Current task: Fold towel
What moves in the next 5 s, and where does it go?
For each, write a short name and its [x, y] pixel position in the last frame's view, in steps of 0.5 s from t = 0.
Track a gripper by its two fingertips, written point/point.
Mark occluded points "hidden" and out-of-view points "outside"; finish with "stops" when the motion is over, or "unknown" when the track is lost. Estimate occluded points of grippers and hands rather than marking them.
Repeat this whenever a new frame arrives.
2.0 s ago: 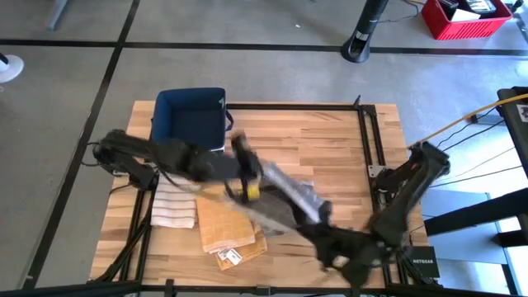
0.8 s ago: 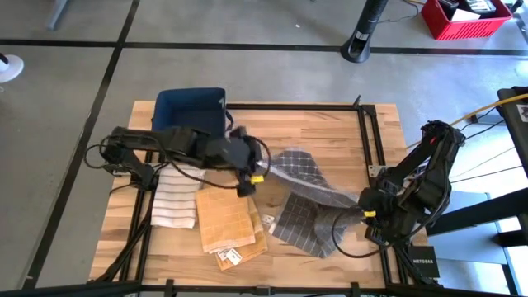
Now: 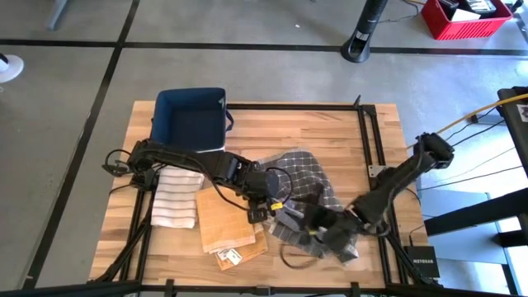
grey checked towel: [307, 206] [307, 206] [307, 206] [307, 206] [307, 206] [307, 206] [307, 206] [307, 205] [291, 208] [279, 211] [278, 211]
robot's left gripper: [265, 198]/[265, 198] [264, 201]/[264, 201] [264, 196]/[264, 202] [260, 188]/[260, 197] [254, 177]/[253, 185] [247, 179]/[245, 186] [249, 182]/[249, 184] [249, 164]/[249, 165] [226, 172]/[226, 172] [220, 215]/[220, 216] [218, 217]/[219, 218]
robot's right gripper: [285, 211]/[289, 199] [270, 200]/[271, 194] [296, 201]/[296, 200] [334, 225]/[334, 225] [333, 226]/[333, 226] [329, 228]/[329, 227] [325, 222]/[325, 222] [332, 197]/[332, 197] [329, 215]/[329, 215] [312, 242]/[312, 239] [315, 253]/[317, 246]

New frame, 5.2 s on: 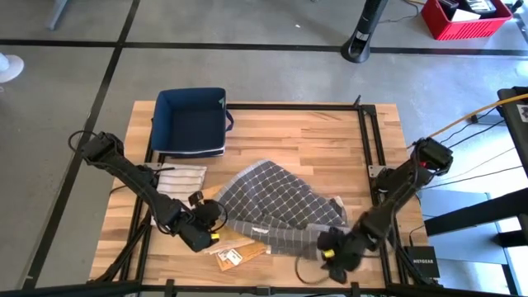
grey checked towel: [278, 211] [278, 211] [278, 211] [278, 211] [278, 211] [278, 211] [279, 212] [281, 212] [283, 213] [295, 216] [300, 171]
robot's left gripper: [220, 217]/[220, 217] [223, 217]/[223, 217] [223, 217]/[223, 217] [223, 216]/[223, 217] [223, 216]/[223, 217] [223, 216]/[223, 217] [224, 216]/[224, 217] [224, 217]/[224, 217] [229, 220]/[229, 220] [240, 179]/[240, 179] [233, 107]/[233, 107]
robot's right gripper: [321, 267]/[322, 260] [316, 255]/[317, 248] [323, 233]/[326, 227] [317, 240]/[322, 235] [317, 248]/[320, 242] [312, 244]/[316, 239] [309, 237]/[314, 232] [314, 237]/[314, 237] [316, 239]/[316, 238] [332, 183]/[332, 183] [365, 108]/[365, 108]

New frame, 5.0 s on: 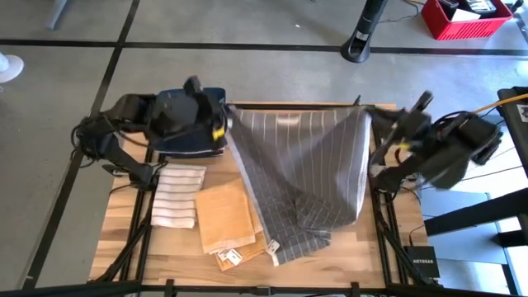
grey checked towel: [300, 171] [296, 130] [290, 110] [297, 108] [309, 109] [324, 144] [331, 189] [327, 202] [322, 203] stops
robot's left gripper: [233, 107]/[233, 107] [232, 69]/[233, 70] [222, 60]/[222, 61] [212, 53]/[212, 53] [212, 36]/[212, 37] [223, 81]/[224, 82] [227, 134]/[228, 135] [247, 173]/[247, 173] [268, 194]/[268, 200] [298, 167]/[299, 177] [297, 173]/[298, 180]
robot's right gripper: [365, 108]/[365, 108] [383, 75]/[384, 75] [405, 43]/[406, 43] [402, 41]/[402, 41] [422, 20]/[422, 19] [406, 53]/[406, 53] [350, 126]/[350, 126] [324, 220]/[324, 220] [335, 263]/[335, 262] [322, 249]/[322, 248] [311, 233]/[312, 232]

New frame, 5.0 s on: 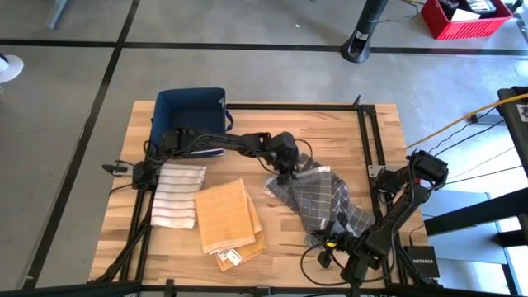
grey checked towel: [320, 203] [312, 207] [309, 208] stops
robot's left gripper: [297, 173]/[298, 180] [270, 209]/[269, 214] [287, 181]/[287, 189] [302, 166]/[304, 176] [304, 171]/[305, 181] [304, 168]/[304, 179] [302, 181]/[302, 191] [299, 204]/[295, 211] [307, 175]/[307, 186] [305, 177]/[304, 188] [305, 188]/[304, 196]

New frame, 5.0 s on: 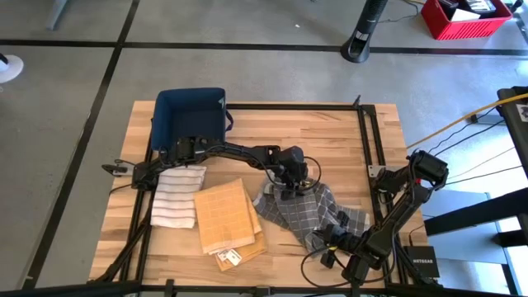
grey checked towel: [309, 210] [309, 210] [309, 210] [309, 210] [309, 211] [308, 210] [303, 199] [299, 176] [298, 150] [300, 132] [310, 118]
robot's left gripper: [305, 188]/[304, 196] [305, 182]/[304, 189] [307, 183]/[307, 188] [309, 185]/[308, 190] [309, 186]/[309, 186] [304, 173]/[304, 173] [263, 140]/[263, 140] [238, 95]/[238, 96] [238, 69]/[238, 69] [243, 49]/[243, 50] [245, 44]/[245, 44]
robot's right gripper: [313, 231]/[314, 231] [313, 231]/[314, 231] [313, 231]/[314, 231] [313, 231]/[314, 231] [313, 232]/[314, 231] [315, 227]/[315, 227] [330, 198]/[330, 197] [359, 144]/[359, 143] [382, 104]/[382, 104] [384, 100]/[385, 100] [401, 80]/[401, 80]

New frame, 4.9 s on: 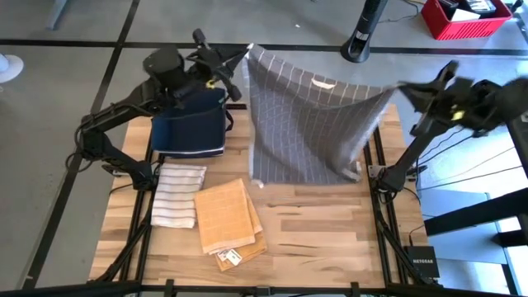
grey checked towel: [310, 124] [309, 96] [311, 97] [311, 87] [299, 111] [289, 154] [316, 161] [322, 164] [367, 190] [389, 198] [351, 176]
robot's left gripper: [248, 49]/[248, 49] [224, 33]/[225, 33] [224, 35]/[224, 35] [214, 9]/[214, 9] [220, 63]/[220, 63] [195, 128]/[195, 129] [180, 102]/[180, 103] [142, 125]/[142, 126] [125, 149]/[125, 150] [221, 153]/[221, 153] [271, 163]/[273, 174]
robot's right gripper: [394, 88]/[394, 88] [419, 54]/[419, 54] [423, 49]/[423, 49] [435, 29]/[435, 29] [413, 68]/[413, 68] [398, 117]/[398, 116] [440, 97]/[440, 96] [501, 133]/[501, 133] [516, 151]/[516, 150] [444, 146]/[444, 145] [389, 111]/[389, 111]

